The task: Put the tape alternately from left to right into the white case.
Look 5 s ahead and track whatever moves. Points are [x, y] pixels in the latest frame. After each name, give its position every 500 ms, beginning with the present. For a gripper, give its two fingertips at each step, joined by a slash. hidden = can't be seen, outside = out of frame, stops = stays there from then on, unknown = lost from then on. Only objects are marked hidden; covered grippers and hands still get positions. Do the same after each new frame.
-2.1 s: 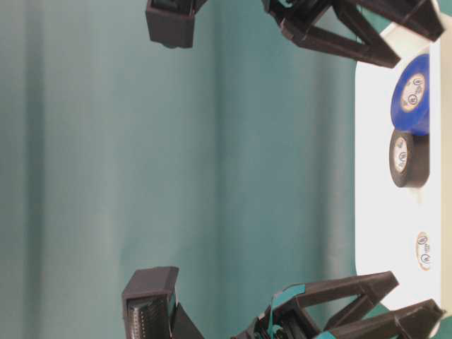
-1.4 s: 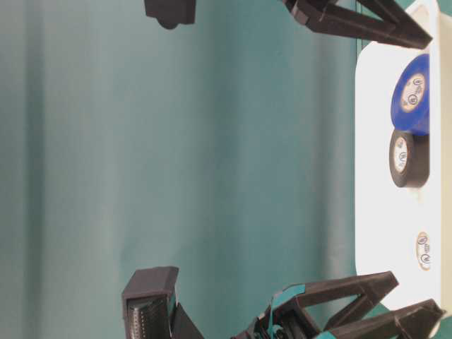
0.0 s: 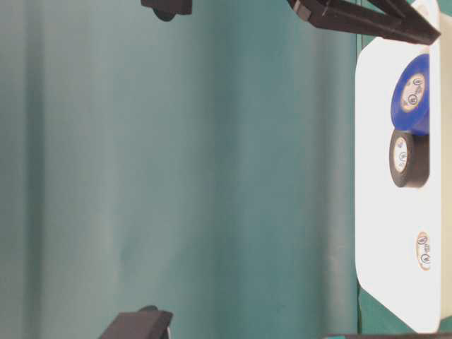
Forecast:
teal tape roll: hidden hidden hidden hidden hidden hidden hidden hidden [439, 198] [399, 186] [373, 179]
robot's left gripper: outside outside outside outside outside outside outside outside [423, 191]/[437, 195] [371, 187]/[380, 187] [348, 175]/[356, 174]
robot's right gripper: outside/[438, 29] outside/[440, 26] outside/[443, 23] outside/[450, 15] outside/[451, 15] outside/[451, 16] outside/[450, 16] outside/[451, 14] outside/[450, 17] stops

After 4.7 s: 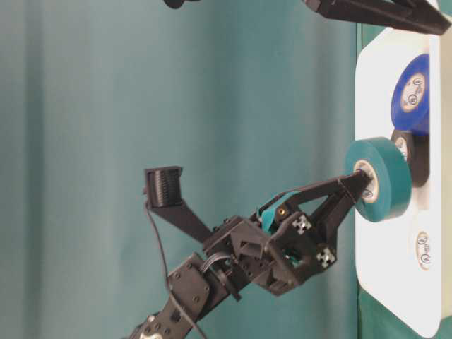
teal tape roll: [378, 179] [370, 179] [370, 179] [394, 176] [408, 174] stops
robot's left gripper: [349, 177]/[357, 176] [343, 178]/[351, 177] [344, 178]/[351, 177] [332, 180]/[365, 173] [334, 180]/[367, 173] [346, 192]/[386, 197] [359, 213]/[410, 241] [383, 234]/[448, 286] [399, 246]/outside [400, 246]/outside [398, 244]/outside
robot's right gripper: outside/[449, 18] outside/[451, 19] outside/[451, 19] outside/[451, 19] outside/[451, 19] outside/[451, 19] outside/[451, 19] outside/[451, 18] outside/[451, 18] outside outside

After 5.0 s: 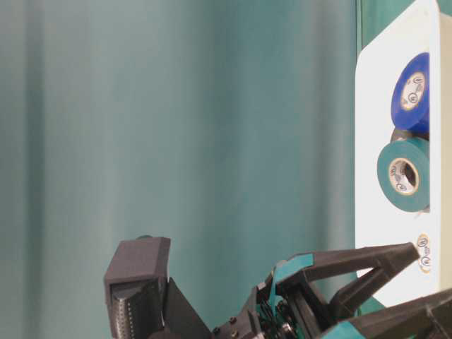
red tape roll: hidden hidden hidden hidden hidden hidden hidden [392, 39] [370, 63] [348, 86] [362, 92]
robot's right gripper: outside outside outside outside outside outside outside [398, 23]/[395, 25] [357, 69]/[355, 69] [355, 94]/[353, 92] [358, 98]/[356, 95]

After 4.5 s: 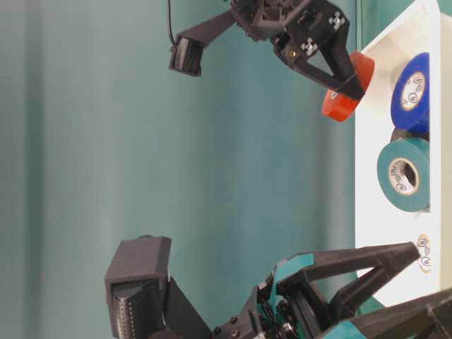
red tape roll: [348, 86] [362, 92] [376, 98] [391, 104] stops
robot's left gripper: [399, 244]/outside [399, 244]/outside [399, 244]/outside [400, 244]/outside [400, 244]/outside [400, 243]/outside [400, 244]/outside [431, 267]/outside outside outside outside
robot's right gripper: [355, 94]/[353, 92] [358, 98]/[356, 95] [359, 100]/[355, 94] [364, 106]/[351, 89] [367, 90]/[353, 78] [376, 49]/[359, 56] [397, 21]/[375, 39] stops

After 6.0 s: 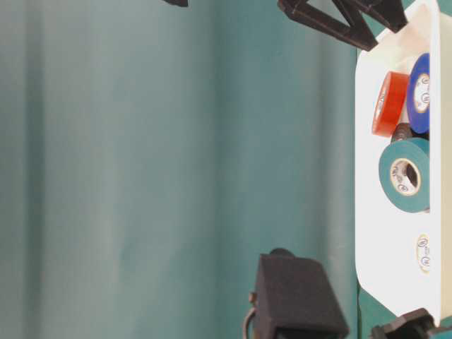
yellow tape roll: hidden hidden [445, 278] [391, 254] [357, 241] [363, 239] [395, 230] [397, 232] stops
robot's left gripper: outside outside [433, 264]/[448, 274] [360, 234]/[370, 237] [334, 235]/[342, 235] [336, 239]/[344, 238] [326, 239]/[354, 235] [324, 241]/[356, 240] [334, 251]/[378, 274] [367, 267]/[413, 302] [402, 284]/[451, 321]

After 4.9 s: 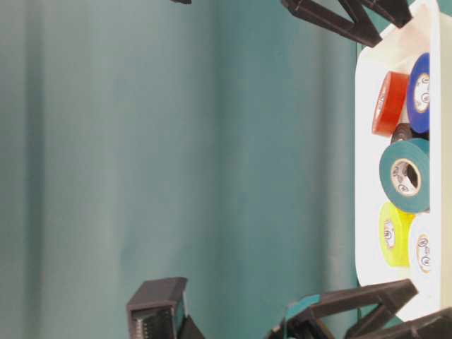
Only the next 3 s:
robot's left gripper: [398, 284]/[447, 323] [394, 281]/[439, 315] [372, 315]/outside outside outside outside outside
robot's right gripper: [402, 16]/[380, 34] [405, 12]/[382, 31] [361, 3]/[346, 25] outside outside outside outside

